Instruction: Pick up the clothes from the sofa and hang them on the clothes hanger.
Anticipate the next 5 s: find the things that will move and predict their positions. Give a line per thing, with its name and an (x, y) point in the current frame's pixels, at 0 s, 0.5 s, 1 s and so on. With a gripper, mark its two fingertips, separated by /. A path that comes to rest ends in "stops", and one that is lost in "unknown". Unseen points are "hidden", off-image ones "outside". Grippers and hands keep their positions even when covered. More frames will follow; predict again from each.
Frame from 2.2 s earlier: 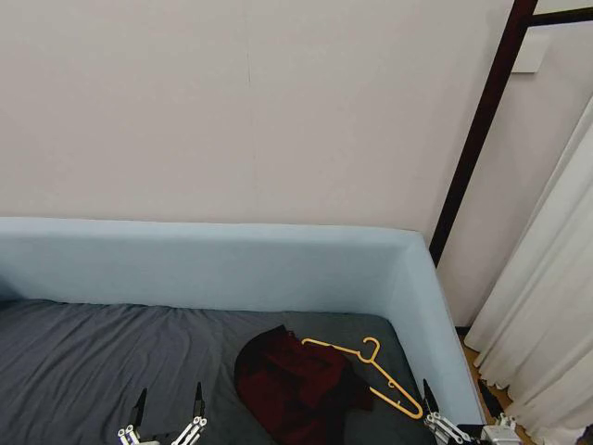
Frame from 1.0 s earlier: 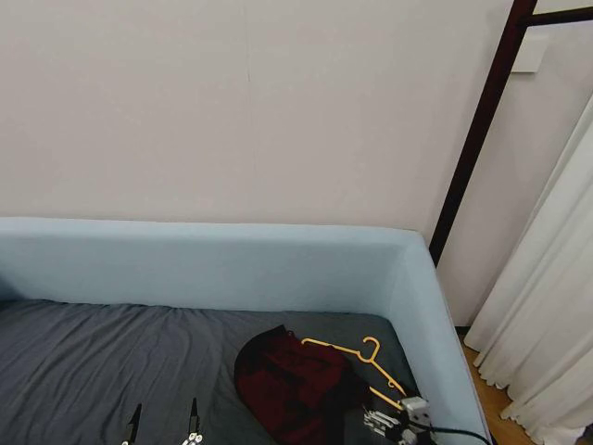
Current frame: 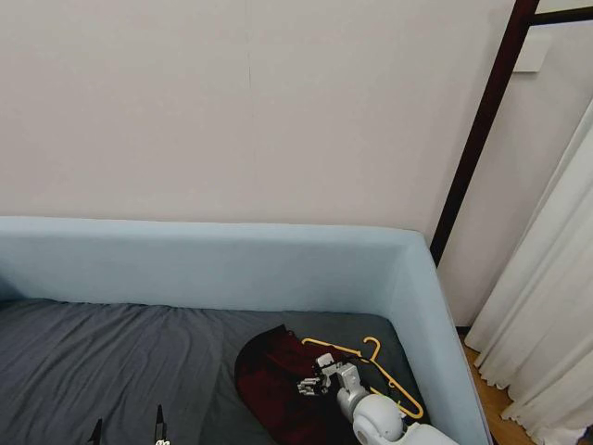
dark red shirt: (298, 388) (298, 388) (298, 387) (299, 376) (299, 352) (275, 318) (264, 339) (256, 375) (264, 386) (273, 387) (281, 389)
robot's left gripper: (103, 424)/(158, 410) (95, 423)/(151, 408) (98, 422)/(152, 406) (101, 417)/(155, 402) (101, 414)/(155, 398) (89, 414)/(144, 395) (39, 436)/(102, 408) (63, 432)/(122, 407) (60, 431)/(120, 409) (59, 423)/(117, 402) (21, 412)/(84, 396)
robot's right gripper: (324, 361)/(298, 374) (315, 374)/(301, 383) (310, 376)/(309, 376) (309, 338)/(309, 338) (297, 250)/(297, 250) (259, 183)/(259, 183) (190, 137)/(190, 137) (287, 285)/(287, 285) (317, 314)/(317, 314) (372, 330)/(361, 334) (353, 356)/(326, 358)

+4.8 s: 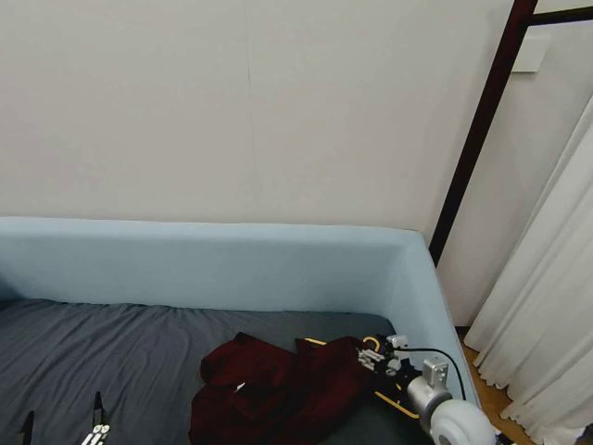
robot's left gripper: (39, 418)/(99, 398) (12, 418)/(77, 405) (3, 441)/(73, 429) outside/(53, 440) outside/(50, 416) outside/(39, 409) outside/(39, 412) outside/(39, 416) outside/(58, 418) outside/(55, 423) outside/(54, 424)
robot's right gripper: (380, 335)/(358, 339) (315, 396)/(287, 397) (272, 439)/outside (267, 441)/outside (269, 440)/(243, 443) (258, 443)/(237, 443) (251, 430)/(245, 429) (248, 431)/(248, 431) (260, 425)/(248, 417) (270, 434)/(248, 419) outside/(242, 431)

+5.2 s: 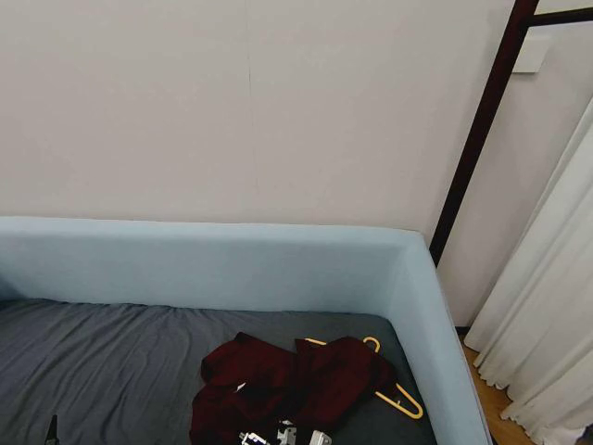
dark red shirt: (283, 389) (283, 389) (285, 389) (291, 389) (294, 389) (295, 389) (296, 389) (297, 389) (298, 389) (299, 390) (302, 392)
robot's left gripper: outside/(50, 422) outside/(53, 421) outside/(63, 417) (57, 362)/(115, 372) (150, 306)/(176, 340) (157, 322)/(163, 363) (171, 336)/(192, 374) (201, 339)/(223, 367) (280, 320)/(289, 353) (305, 330)/(300, 364) (330, 347)/(324, 381)
robot's right gripper: outside/(240, 433) (257, 434)/(250, 428) (257, 433)/(257, 433) outside (331, 435)/(331, 435) (310, 418)/(310, 418) (319, 407)/(319, 407) (326, 405)/(326, 405) (332, 400)/(332, 400) (325, 393)/(324, 393) (323, 382)/(323, 382)

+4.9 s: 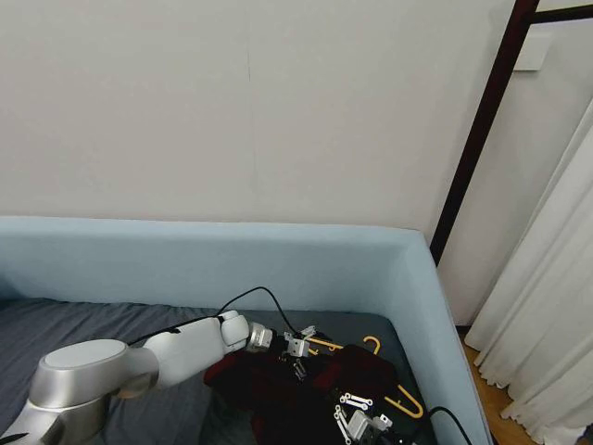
dark red shirt: (301, 392) (302, 392) (303, 391) (305, 379) (313, 347) (330, 312) (362, 286) (375, 266) (359, 230) (332, 245) (301, 307)
robot's left gripper: (328, 342)/(322, 377) (330, 346)/(326, 370) (327, 360)/(326, 366) (323, 336)/(323, 336) (304, 265)/(304, 265) (316, 194)/(316, 194) (335, 150)/(335, 151) (353, 139)/(353, 139) (332, 120)/(332, 120) (318, 100)/(318, 100) (258, 145)/(258, 145)
robot's right gripper: (321, 386)/(320, 386) (319, 379)/(319, 380) (323, 382)/(323, 382) (340, 364)/(340, 364) (373, 317)/(373, 317) (412, 243)/(412, 243) (445, 187)/(445, 187) (436, 165)/(436, 165) (406, 142)/(405, 142) (402, 148)/(402, 148) (351, 192)/(351, 192)

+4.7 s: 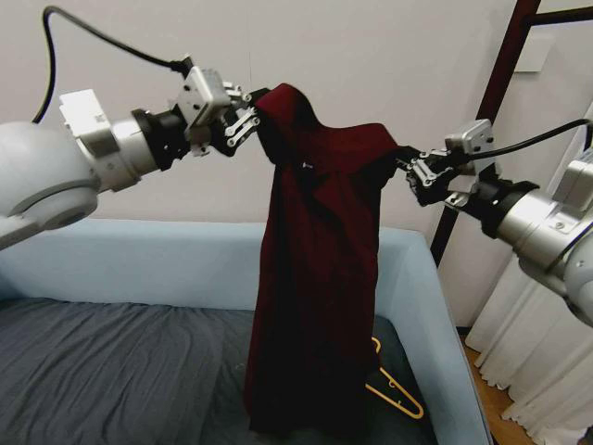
dark red shirt: (320, 261) (288, 337) (289, 373) (291, 389) (293, 389) (297, 384) (297, 383) (296, 382) (296, 380) (297, 381) (292, 378)
robot's left gripper: (283, 97)/(284, 98) (266, 211)/(266, 211) (267, 290)/(267, 290) (271, 334)/(271, 335) (266, 340)/(271, 346) (252, 343)/(268, 362) (245, 348)/(265, 370) (252, 352)/(271, 375) (261, 359)/(270, 369) (267, 361)/(267, 361) (259, 329)/(259, 329)
robot's right gripper: (386, 152)/(386, 152) (338, 229)/(338, 229) (334, 313)/(334, 313) (333, 338)/(332, 338) (335, 324)/(335, 325) (341, 311)/(341, 311) (339, 309)/(339, 309) (331, 305)/(331, 305) (333, 301)/(333, 301) (335, 303)/(335, 303) (338, 318)/(338, 318)

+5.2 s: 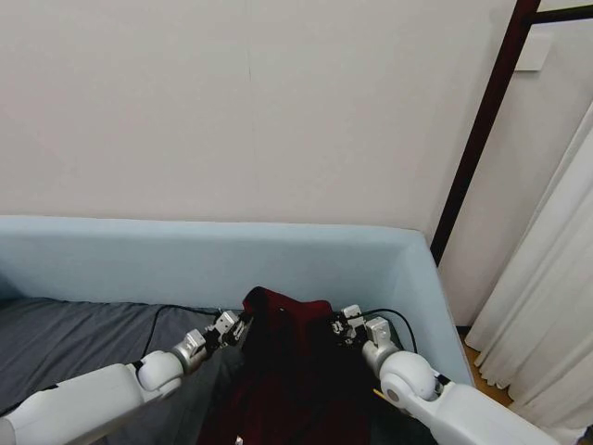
yellow clothes hanger: (364, 374) (364, 374) (364, 374) (364, 374) (366, 373) (372, 368) (368, 323) (359, 321) (336, 334) (314, 338) (309, 331)
robot's left gripper: (251, 312)/(251, 312) (229, 299)/(229, 299) (228, 326)/(228, 327) (234, 333)/(234, 333) (236, 338)/(236, 338) (237, 338)/(237, 338) (242, 337)/(242, 337) (243, 323)/(243, 323) (241, 309)/(241, 309) (258, 321)/(258, 321) (276, 313)/(276, 313)
robot's right gripper: (334, 315)/(330, 317) (353, 319)/(335, 328) (390, 342)/(365, 353) (405, 365)/(384, 380) (389, 375)/(379, 381) (394, 374)/(392, 374) (391, 329)/(390, 329) (397, 325)/(396, 326) (373, 347)/(372, 348) (354, 345)/(353, 346) (350, 338)/(349, 339)

